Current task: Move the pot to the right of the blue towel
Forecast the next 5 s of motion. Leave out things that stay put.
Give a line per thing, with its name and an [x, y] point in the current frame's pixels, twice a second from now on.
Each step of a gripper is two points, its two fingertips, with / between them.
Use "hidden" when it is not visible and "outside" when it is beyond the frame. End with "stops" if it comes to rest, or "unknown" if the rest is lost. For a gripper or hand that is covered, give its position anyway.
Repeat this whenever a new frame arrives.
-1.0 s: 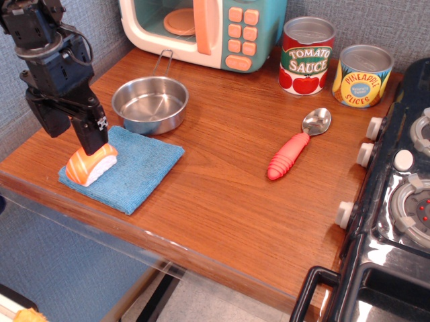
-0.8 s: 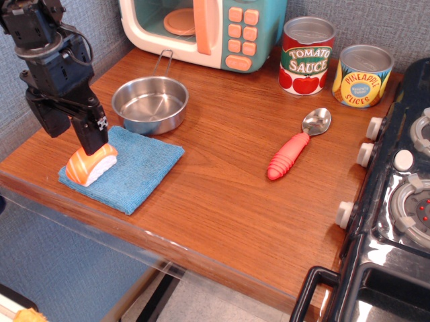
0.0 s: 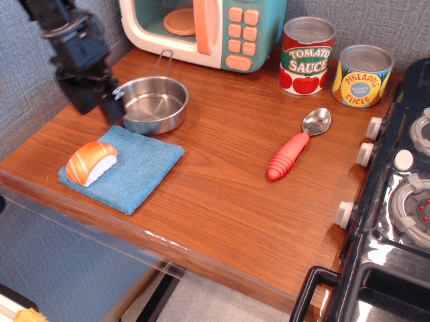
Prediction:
small steel pot: [150, 105] [150, 105] [150, 105] [152, 106] [154, 104] [187, 78] [224, 157] [198, 189] [196, 200] [198, 203] [200, 206]
black robot gripper: [86, 111]/[116, 122] [132, 101]/[159, 114] [157, 104]/[187, 119] [166, 119]/[186, 134] [173, 121]/[182, 127] [214, 91]/[222, 97] [243, 184]/[252, 192] [217, 214]/[226, 223] [214, 227]/[224, 237] [198, 189]/[222, 210] [181, 151]/[221, 182]

